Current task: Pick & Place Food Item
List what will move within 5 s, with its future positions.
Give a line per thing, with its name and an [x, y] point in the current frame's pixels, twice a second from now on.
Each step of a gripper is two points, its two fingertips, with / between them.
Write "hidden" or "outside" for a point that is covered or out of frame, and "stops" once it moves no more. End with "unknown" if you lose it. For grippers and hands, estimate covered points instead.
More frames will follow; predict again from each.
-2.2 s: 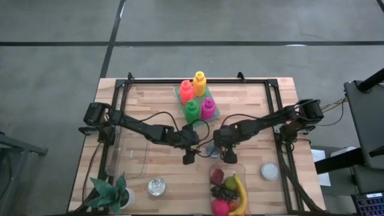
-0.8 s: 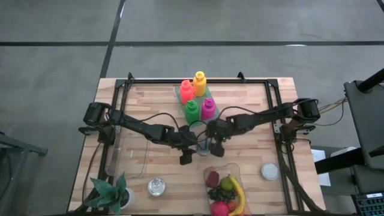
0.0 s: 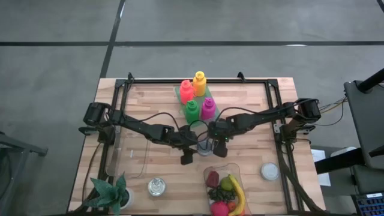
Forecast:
small red-labelled can: [205, 148] [204, 148] [203, 148] [197, 149] [196, 149] [196, 149] [193, 149] [191, 150] stops
robot's left gripper: [197, 144]/[197, 152] [198, 141]/[199, 149] [198, 141]/[199, 149] [190, 141]/[191, 149] [189, 141]/[190, 149] [189, 141]/[190, 149] [188, 141]/[189, 149] [188, 140]/[189, 148] [182, 140]/[182, 148] [181, 147]/[181, 156] [182, 149]/[181, 157]
robot's right gripper: [214, 145]/[214, 140] [215, 146]/[215, 142] [212, 150]/[212, 146] [204, 149]/[203, 145] [206, 147]/[206, 142] [204, 150]/[204, 146] [199, 152]/[199, 148] stops

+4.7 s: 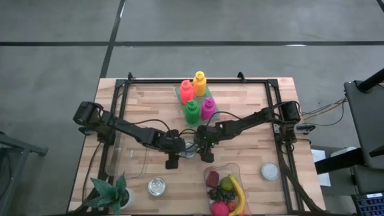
robot's left gripper: [181, 149]/[181, 157] [181, 148]/[181, 157] [181, 148]/[181, 157] [179, 149]/[179, 157] [178, 144]/[178, 152] [175, 145]/[174, 154] stops
robot's right gripper: [197, 152]/[197, 148] [196, 152]/[196, 148] [195, 152]/[195, 148] [189, 151]/[189, 147] [189, 152]/[189, 147] [194, 153]/[194, 149] [195, 154]/[195, 150] [193, 153]/[193, 148] [193, 155]/[194, 151] [192, 155]/[192, 151] [189, 157]/[189, 152]

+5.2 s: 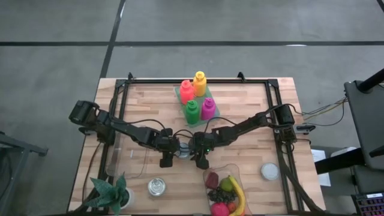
robot's left gripper: [176, 147]/[175, 155] [175, 147]/[175, 155] [176, 147]/[175, 155] [177, 148]/[177, 156] [177, 147]/[177, 156] [175, 144]/[174, 153] [181, 136]/[180, 145] [181, 132]/[180, 142] [181, 131]/[180, 140] [181, 132]/[181, 142] [178, 136]/[179, 145]
robot's right gripper: [189, 156]/[189, 152] [189, 156]/[189, 151] [188, 157]/[188, 153] [184, 155]/[183, 151] [184, 155]/[183, 151] [191, 155]/[190, 150] [196, 154]/[195, 150] [195, 151]/[194, 147] [195, 148]/[193, 143] [185, 155]/[184, 150] [179, 153]/[178, 149]

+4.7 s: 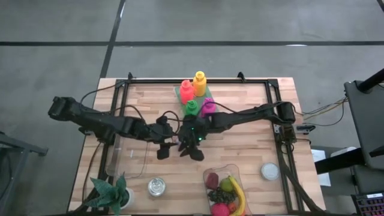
robot's left gripper: [177, 135]/[178, 144] [179, 135]/[180, 144] [176, 132]/[177, 141] [168, 133]/[169, 142] [167, 134]/[168, 142] [172, 131]/[172, 140] [175, 126]/[174, 136] [173, 130]/[171, 140] stops
robot's right gripper: [181, 156]/[179, 152] [179, 149]/[178, 145] [185, 143]/[185, 140] [184, 137]/[184, 134] [196, 125]/[194, 120] [223, 120]/[221, 115] [232, 119]/[231, 114] [230, 121]/[229, 116] stops

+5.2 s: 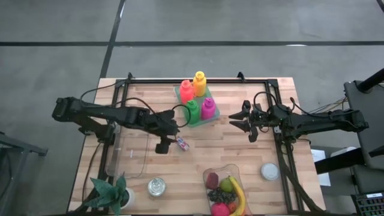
small red-labelled can: [182, 143] [182, 143] [182, 143] [182, 143] [182, 143] [181, 143] [175, 131] [146, 127] [131, 133] [133, 140] [134, 146]
robot's left gripper: [180, 132]/[178, 141] [187, 133]/[185, 142] [186, 133]/[182, 147] [186, 140]/[180, 152] [184, 138]/[181, 148] [183, 140]/[182, 144] [180, 134]/[180, 139] [147, 122]/[150, 126] [129, 132]/[134, 133] [136, 141]/[140, 142] [133, 143]/[141, 144]

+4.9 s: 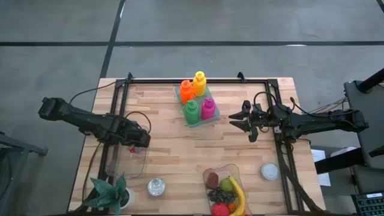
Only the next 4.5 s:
small red-labelled can: [134, 146] [135, 146] [135, 146] [135, 146] [135, 149] [136, 145] [136, 144] [143, 143] [149, 142] [149, 142]
silver pull-tab can: [157, 187] [157, 187] [157, 187] [157, 187] [157, 187] [157, 187] [157, 186] [158, 183] [160, 180] [160, 179]
clear plastic tray: [127, 154] [127, 154] [127, 154] [127, 154] [127, 154] [128, 152] [129, 151] [132, 147] [135, 144] [135, 145]
robot's left gripper: [135, 143]/[140, 144] [131, 143]/[144, 145] [133, 133]/[146, 136] [149, 137]/[159, 146] [156, 162]/[167, 170] [153, 182]/[166, 189] [154, 182]/[167, 188] [160, 174]/[173, 181] stops

